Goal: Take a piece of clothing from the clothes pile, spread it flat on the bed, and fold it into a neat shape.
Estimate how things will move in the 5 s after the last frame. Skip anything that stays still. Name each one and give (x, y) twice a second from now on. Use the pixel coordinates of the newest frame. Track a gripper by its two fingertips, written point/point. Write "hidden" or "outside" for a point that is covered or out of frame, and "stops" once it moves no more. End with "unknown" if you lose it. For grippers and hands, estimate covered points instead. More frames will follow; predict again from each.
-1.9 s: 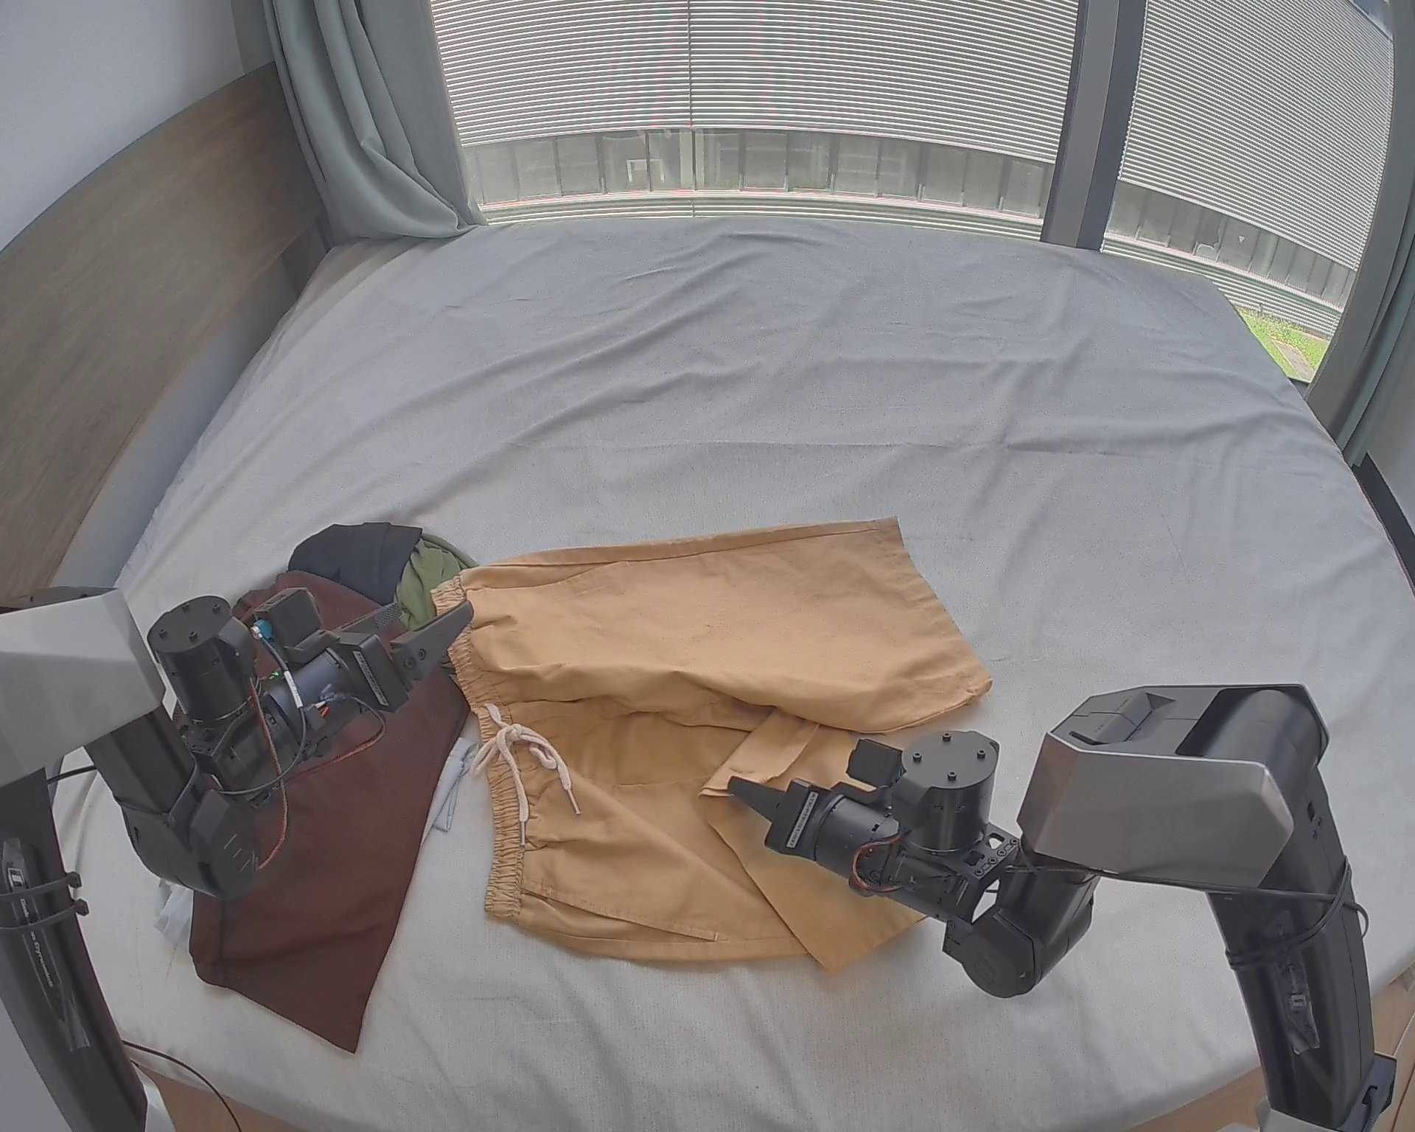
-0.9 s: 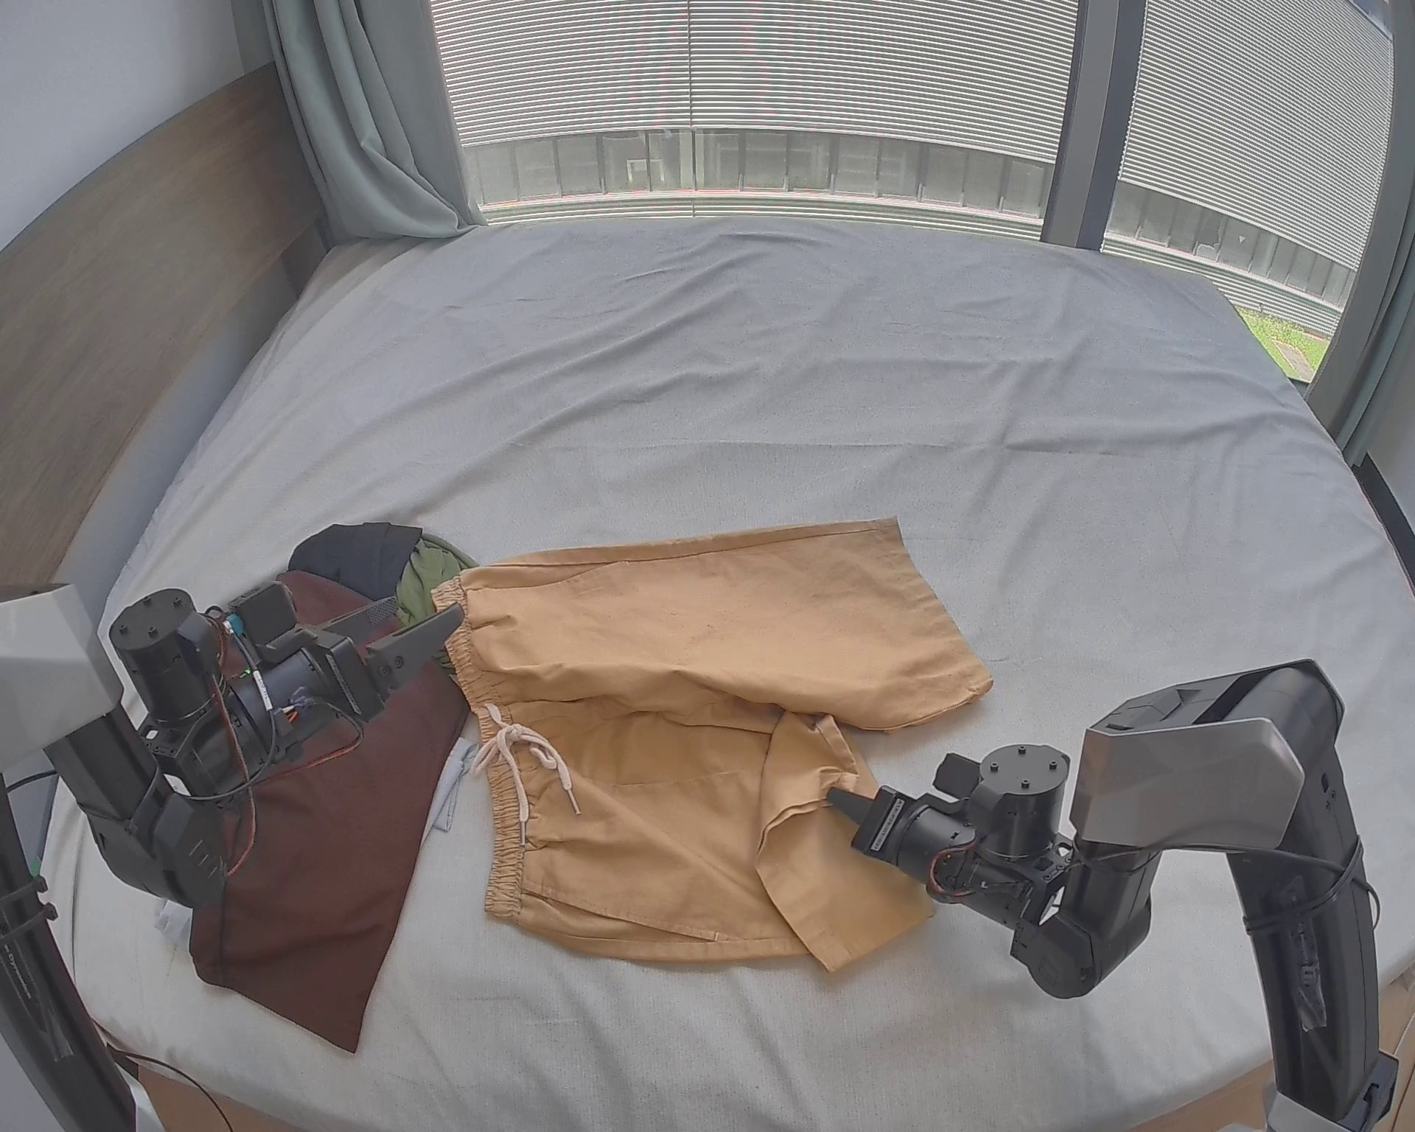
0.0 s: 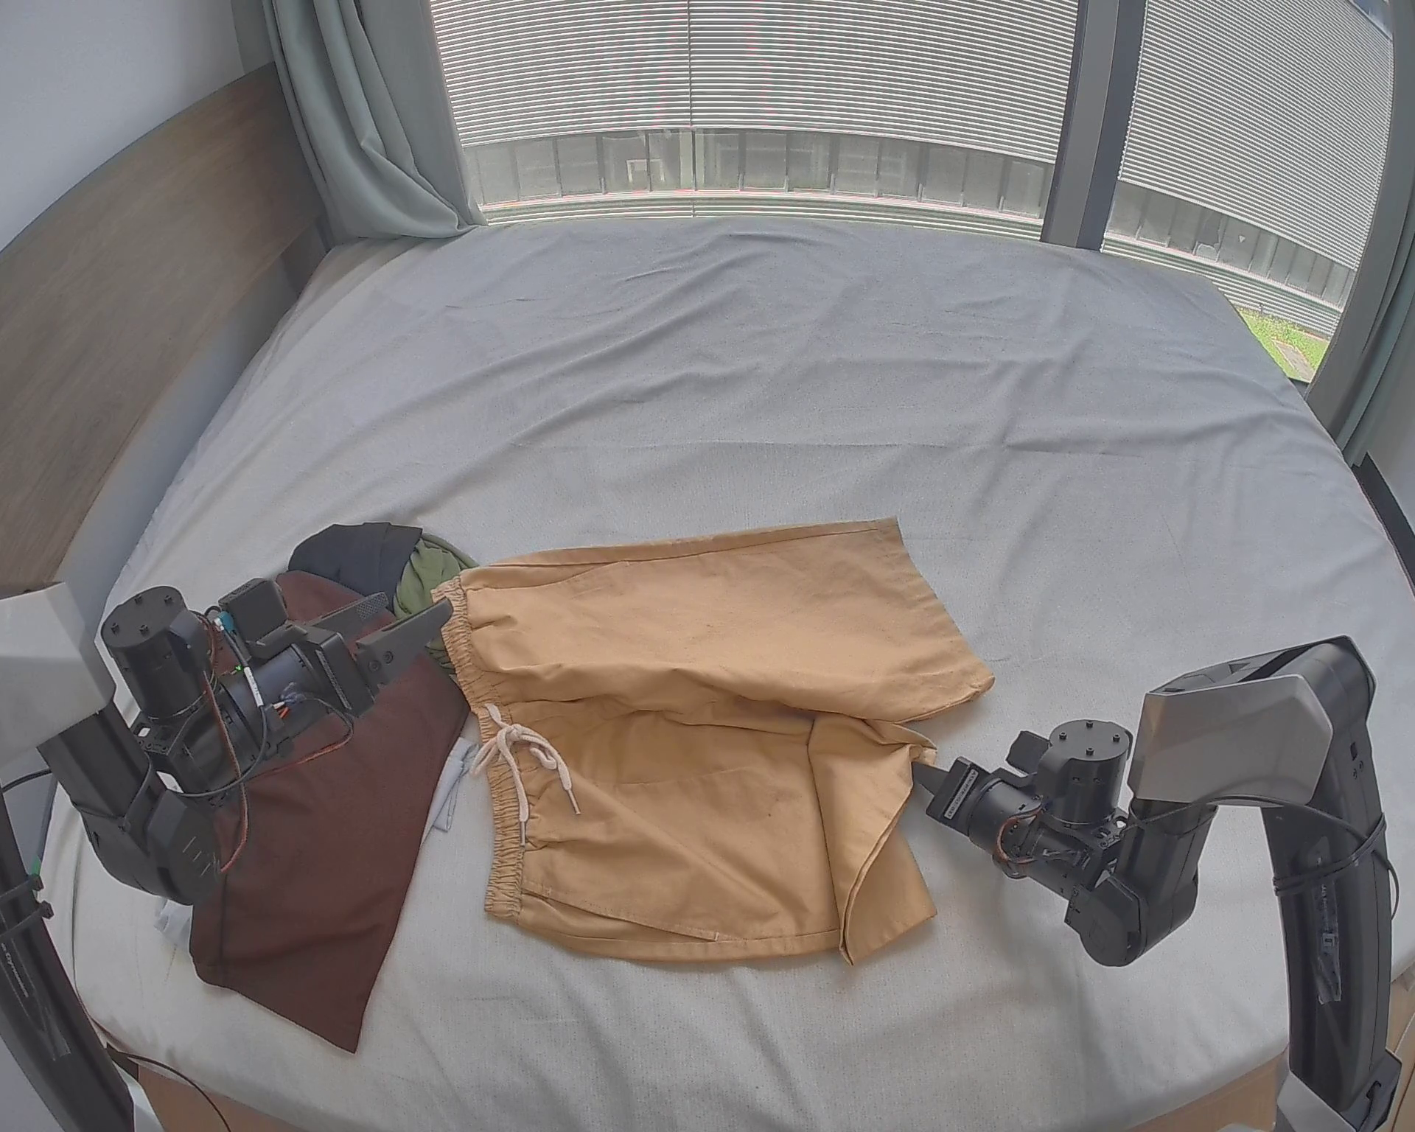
robot's left gripper: (385, 602)/(447, 610) (387, 600)/(450, 608) (395, 604)/(458, 613) (405, 606)/(468, 615) (411, 614)/(474, 624) (422, 653)/(482, 667) (417, 733)/(466, 750) (437, 812)/(486, 826) (464, 864)/(515, 877) (484, 895)/(538, 904) (510, 895)/(556, 896)
robot's right gripper: (914, 762)/(917, 764) (958, 733)/(961, 735) (985, 689)/(987, 691) (973, 665)/(1000, 675) (989, 703)/(1048, 715) (990, 747)/(1049, 749) stops

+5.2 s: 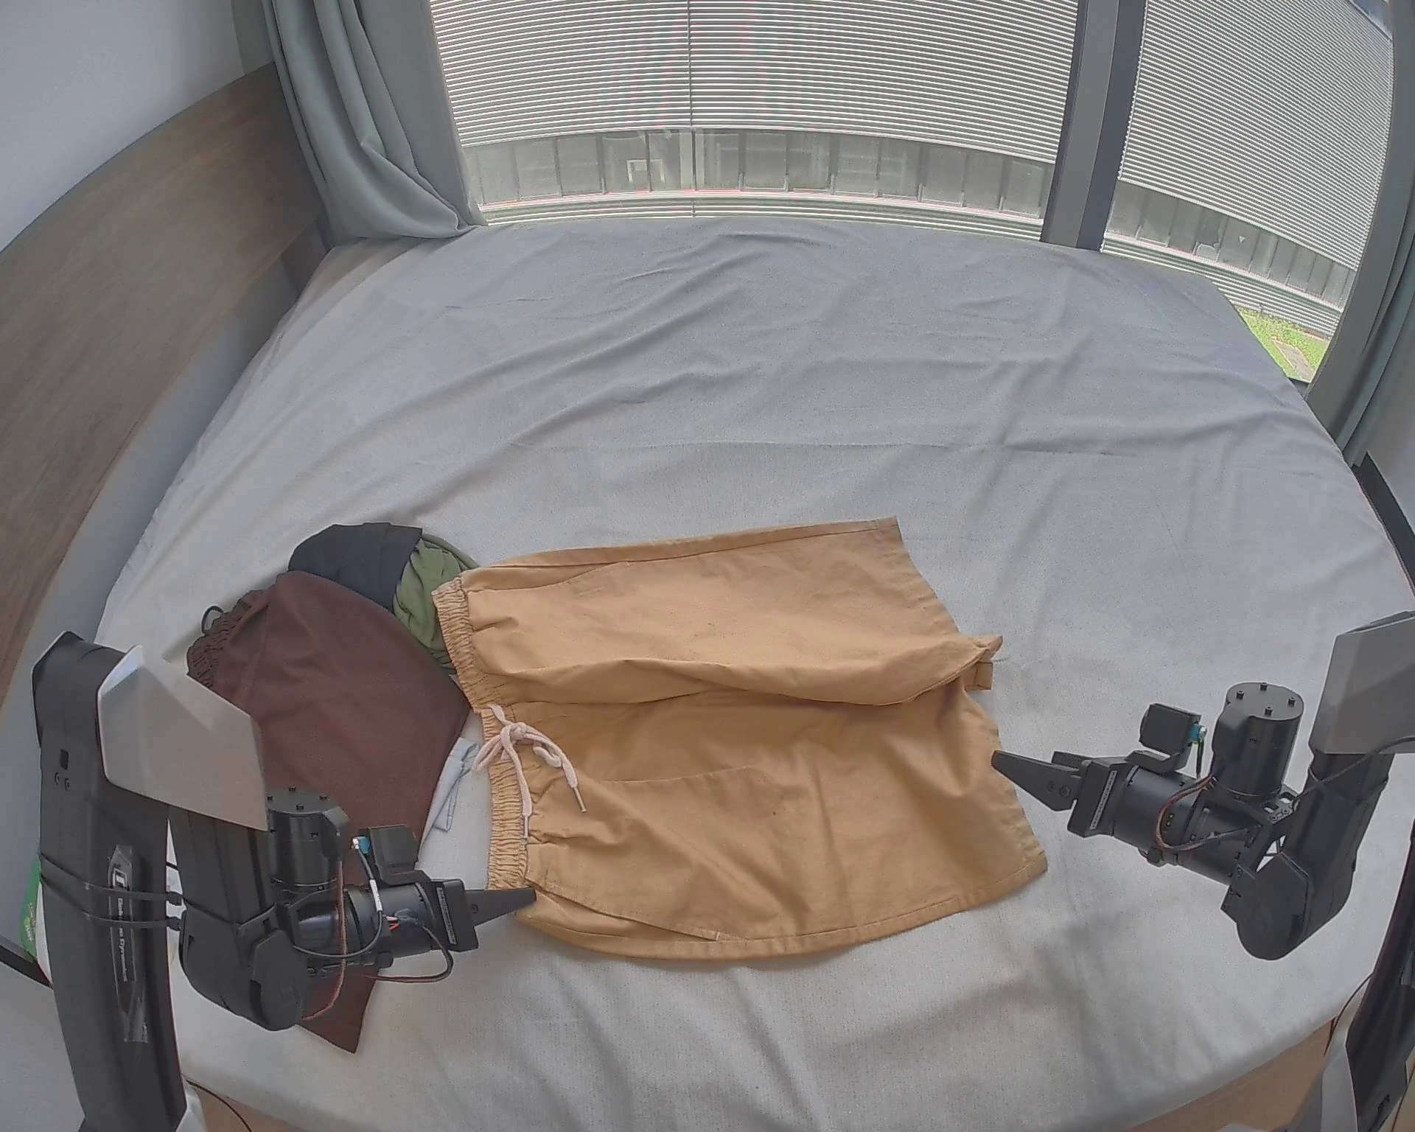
tan drawstring shorts: (730, 738) (730, 738) (730, 738) (730, 738) (730, 738) (730, 738) (730, 738) (730, 738) (732, 745) (736, 761) (737, 775)
robot's left gripper: (527, 897)/(534, 897) (529, 898)/(533, 898) (522, 895)/(527, 895) (515, 893)/(520, 893) (516, 891)/(520, 891) (516, 890)/(520, 890) (516, 890)/(521, 891) (515, 890)/(520, 890) (504, 895)/(508, 895) (498, 924)/(503, 925) (494, 948)/(499, 950)
robot's right gripper: (997, 754)/(1055, 753) (991, 840)/(1050, 835) (1000, 866)/(1059, 861) (983, 869)/(1037, 875) (977, 862)/(1026, 872) (986, 849)/(1032, 857) (994, 848)/(1026, 853) (1013, 847)/(1015, 848) (1035, 858)/(1038, 858) (1044, 888)/(1047, 887) (1044, 926)/(1046, 925)

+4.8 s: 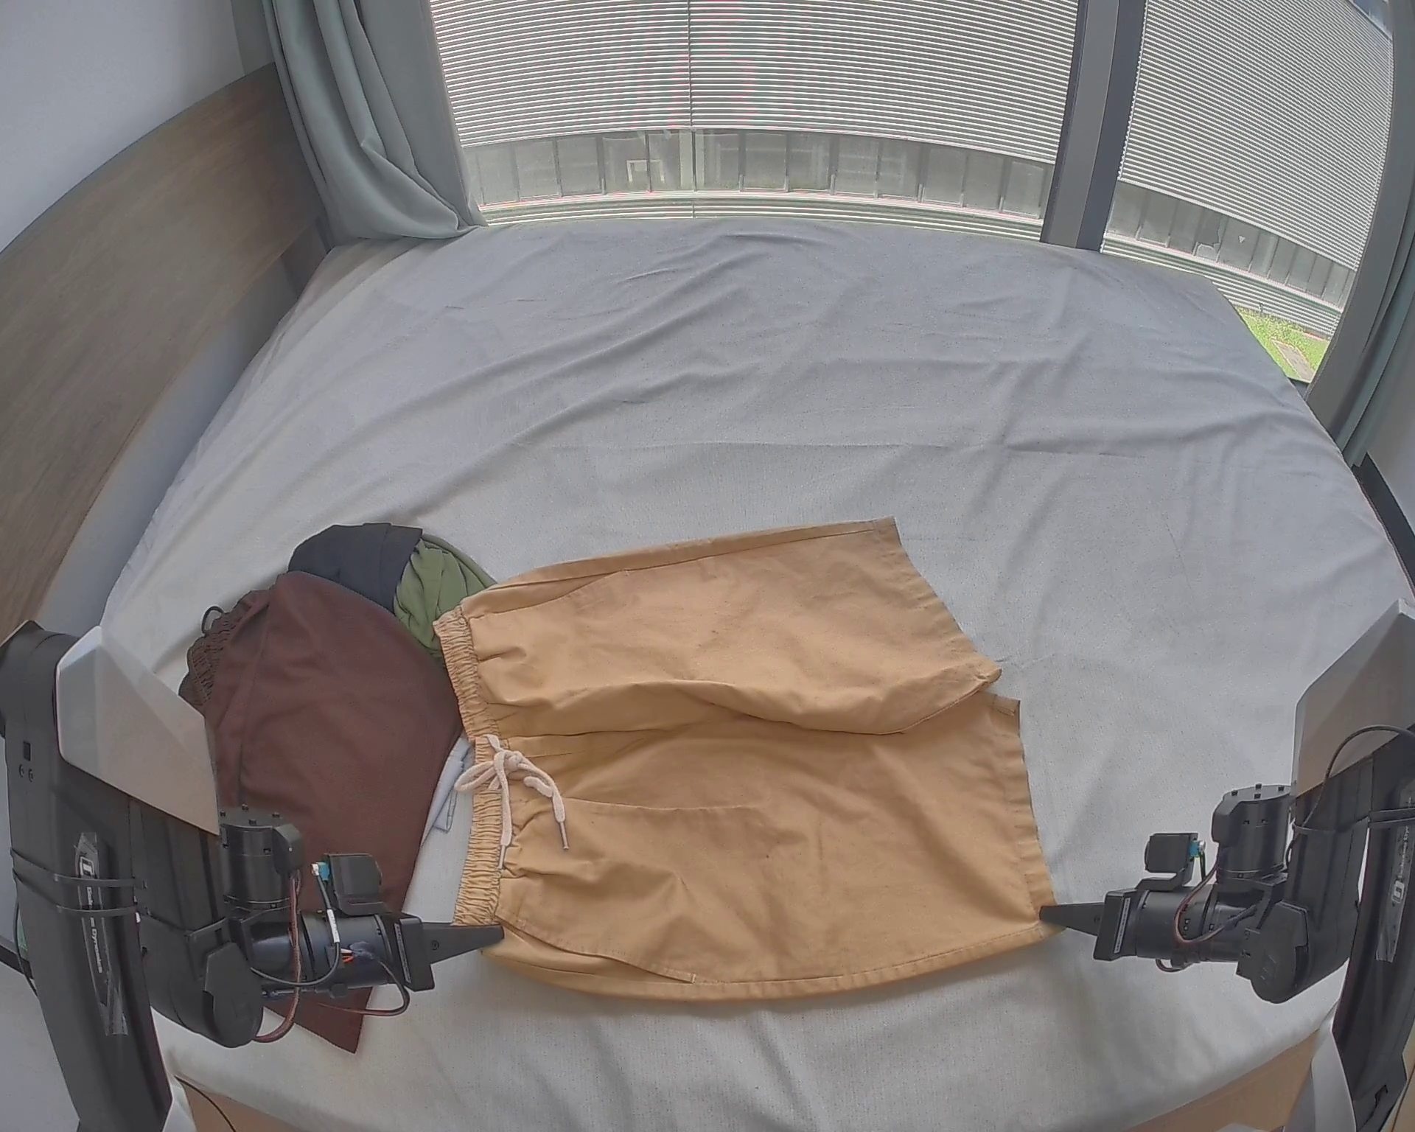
tan drawstring shorts: (736, 767) (738, 787) (736, 794) (743, 780) (749, 765) (754, 752) (756, 747) (755, 721) (755, 694) (753, 671) (746, 667)
robot's left gripper: (497, 934)/(501, 935) (487, 968)/(491, 971) (481, 987)/(485, 989) (486, 920)/(490, 921) (486, 827)/(489, 827) (479, 796)/(482, 796) (477, 786)/(480, 785) (469, 773)/(473, 772) (454, 744)/(457, 742) (446, 718)/(449, 716) (444, 695)/(447, 692)
robot's right gripper: (1044, 909)/(1046, 909) (1043, 937)/(1046, 936) (1040, 936)/(1043, 935) (1045, 887)/(1047, 886) (1054, 829)/(1055, 828) (1070, 809)/(1071, 808) (1083, 789)/(1084, 787) (1086, 709)/(1088, 708) (1066, 613)/(1067, 613) (1042, 541)/(1043, 541) (1010, 496)/(1011, 497)

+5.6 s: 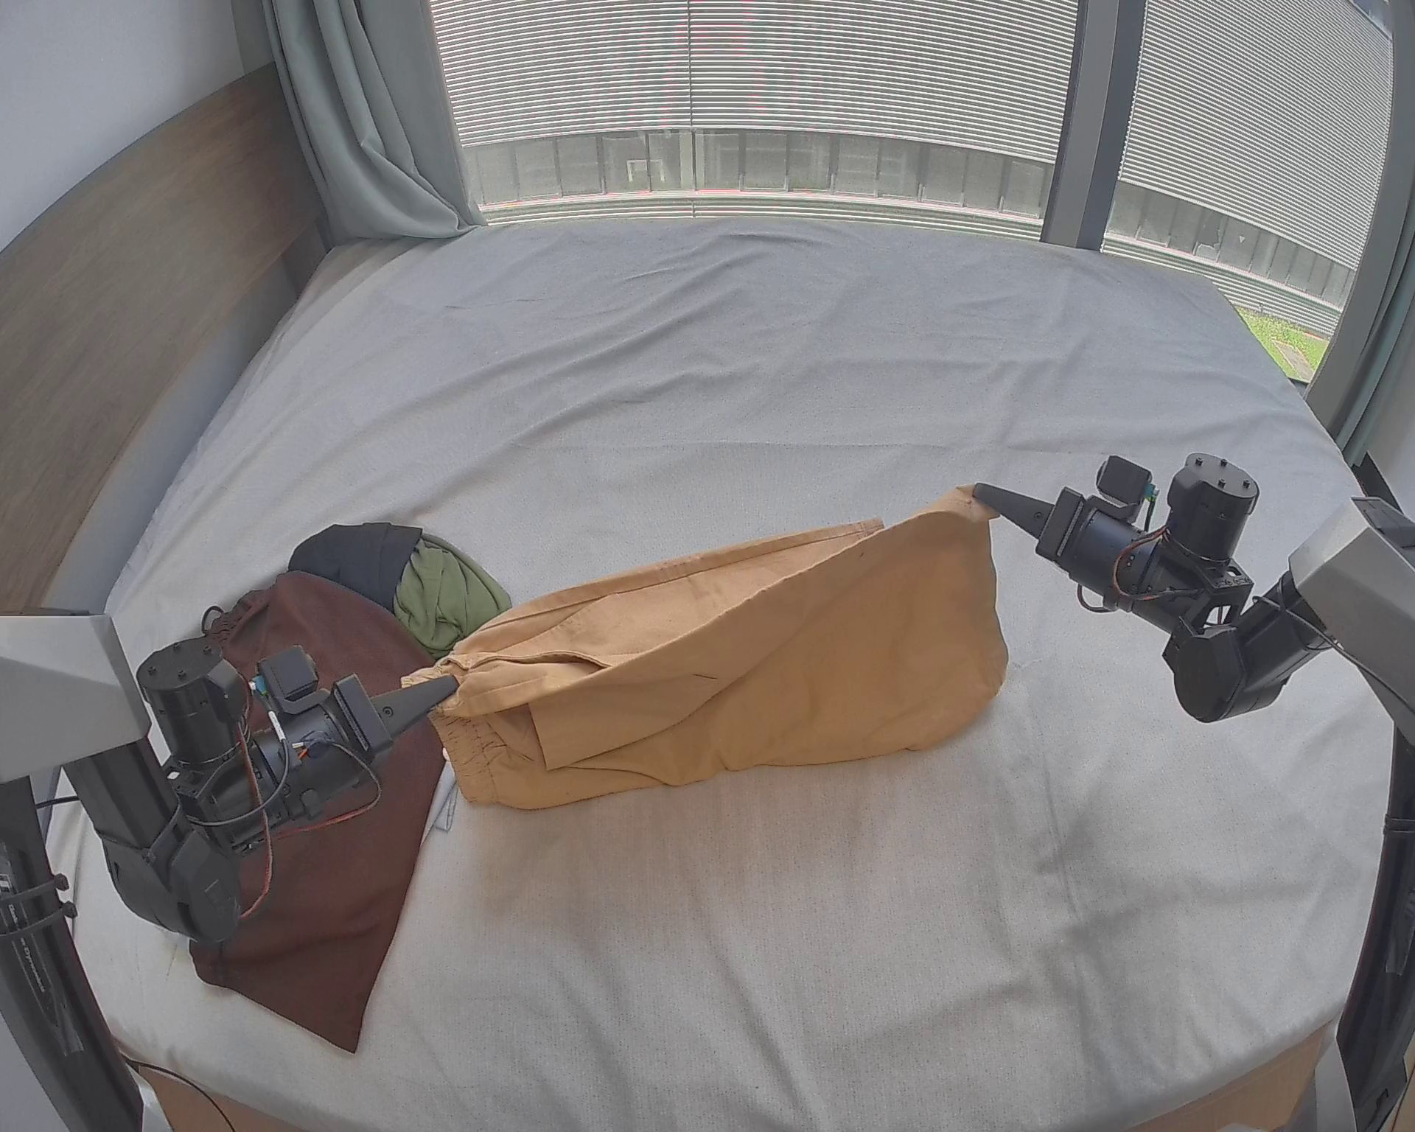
robot's left gripper: (451, 690)/(454, 686) (451, 681)/(455, 677) (453, 674)/(456, 670) (425, 675)/(461, 626) (424, 671)/(460, 622) (434, 671)/(471, 623) (452, 682)/(500, 646) stops
robot's right gripper: (978, 489)/(980, 490) (958, 490)/(960, 491) (943, 496)/(944, 497) (920, 478)/(957, 498) (908, 534)/(950, 548) (903, 610)/(948, 610) (908, 689)/(958, 685) (899, 736)/(950, 733) (871, 729)/(925, 730) (816, 714)/(872, 720) (817, 707)/(868, 716)

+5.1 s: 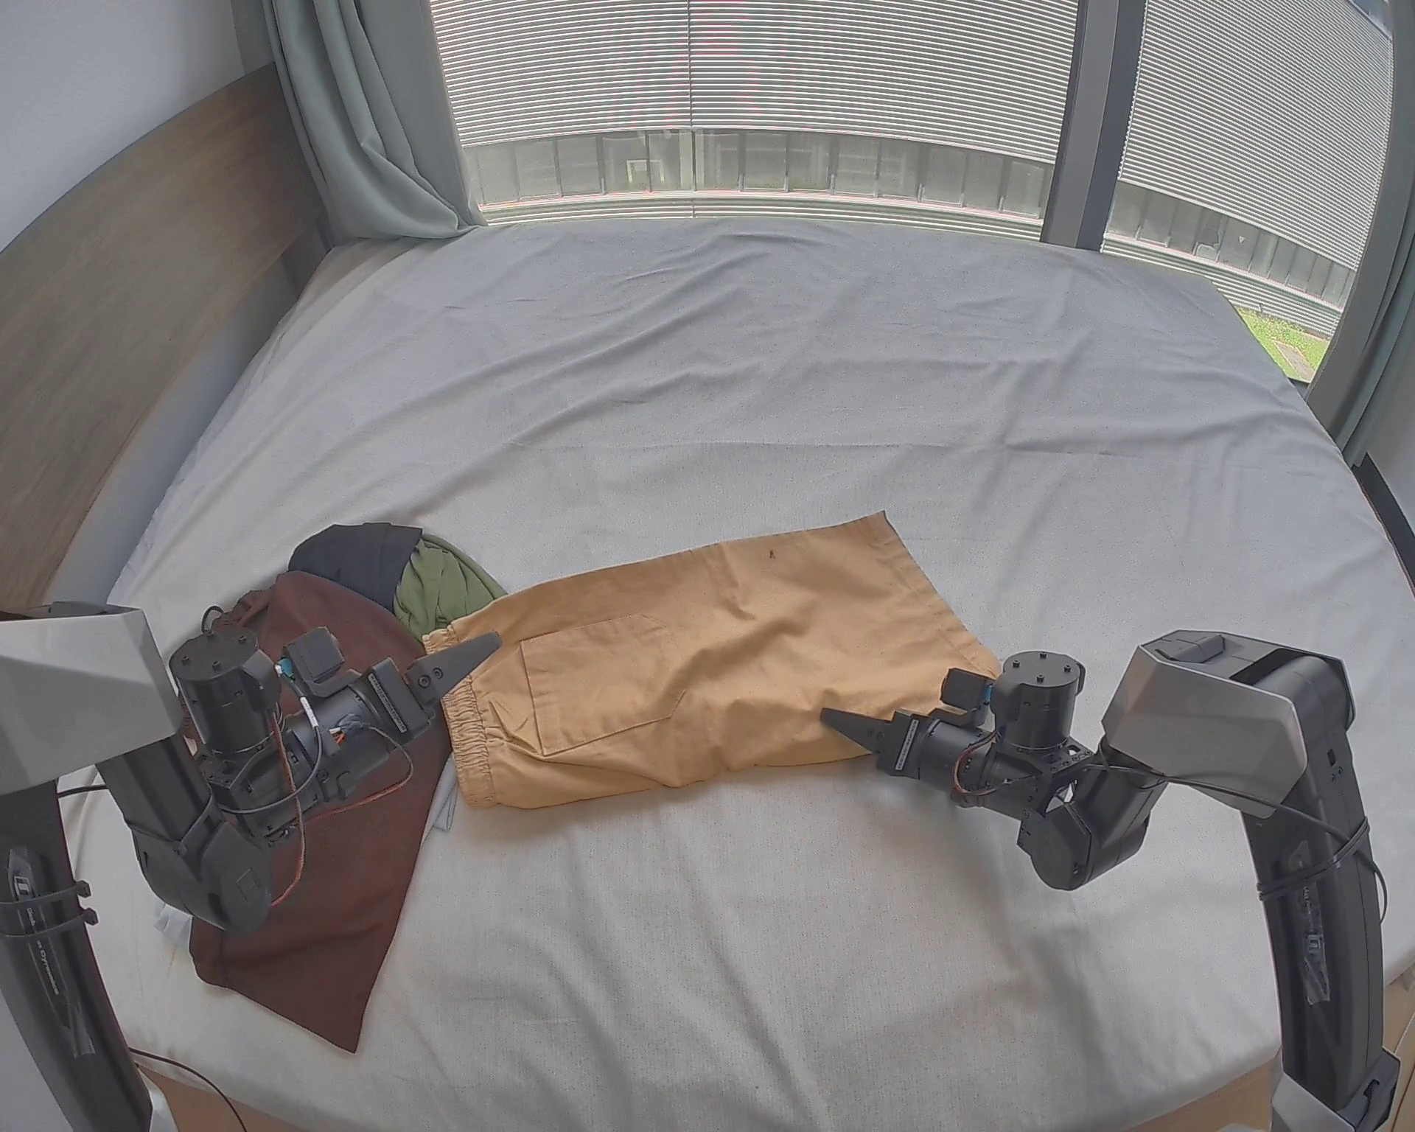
tan drawstring shorts: (714, 666) (716, 668) (725, 681) (776, 732) (825, 796) (827, 807) stops
robot's left gripper: (449, 678)/(498, 644) (456, 693)/(506, 666) (450, 689)/(503, 673) (452, 697)/(505, 682) (455, 701)/(508, 687) (456, 700)/(508, 685) (457, 702)/(509, 688) (455, 702)/(509, 695) (456, 705)/(511, 699) (455, 705)/(506, 701) (481, 757)/(531, 747)
robot's right gripper: (826, 711)/(862, 717) (840, 722)/(843, 722) (854, 746)/(858, 747) (903, 804)/(907, 804) (959, 881)/(964, 880) (943, 904)/(994, 895) (948, 944)/(1017, 922) (923, 981)/(989, 946) (880, 976)/(941, 933) (891, 882)/(945, 856) (919, 857)/(971, 835)

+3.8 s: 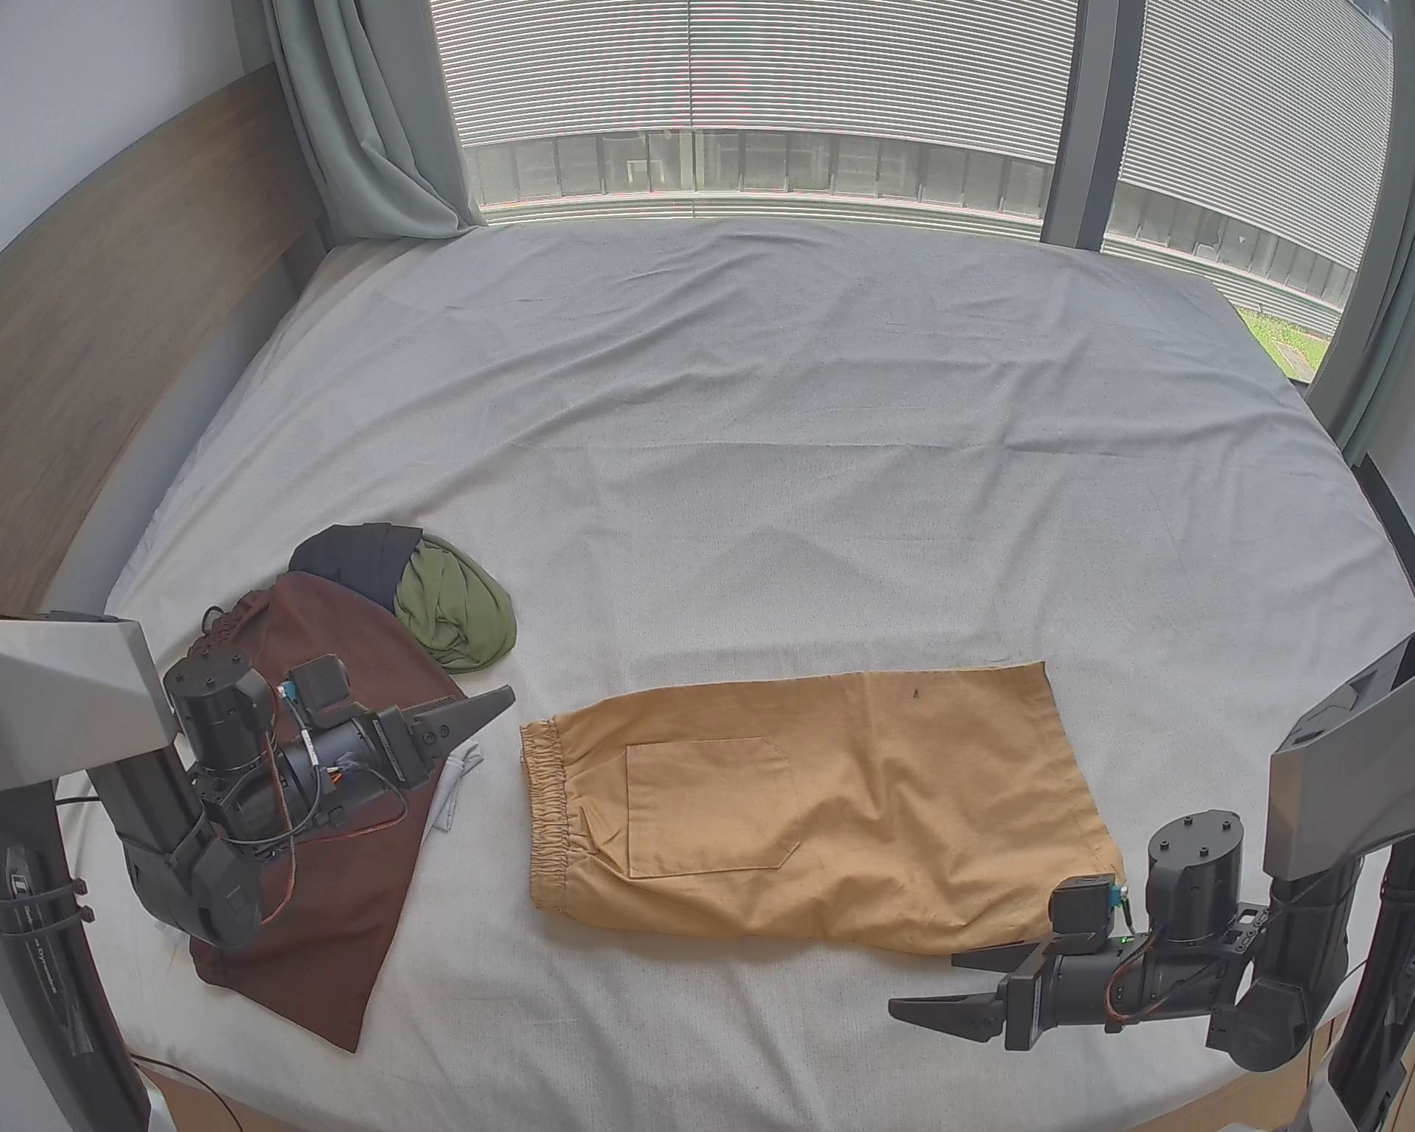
tan drawstring shorts: (823, 809) (823, 809) (823, 809) (823, 809) (823, 809) (823, 809) (823, 809) (820, 806) (810, 800) (780, 796) (744, 801)
robot's left gripper: (456, 704)/(510, 698) (454, 700)/(506, 696) (468, 732)/(517, 722) (501, 795)/(554, 787) (520, 837)/(576, 834) (545, 837)/(605, 828) (566, 835)/(627, 813) (586, 828)/(610, 820) (578, 791)/(586, 788) (545, 771)/(552, 767) (504, 772)/(509, 768)
robot's right gripper: (893, 1003)/(954, 956) (869, 916)/(926, 885) (918, 854)/(969, 832) (918, 861)/(970, 839) (911, 872)/(964, 851) (910, 876)/(964, 855) (911, 875)/(965, 854) (909, 877)/(963, 856) (911, 885)/(966, 868) (922, 911)/(980, 896) (922, 921)/(981, 908)

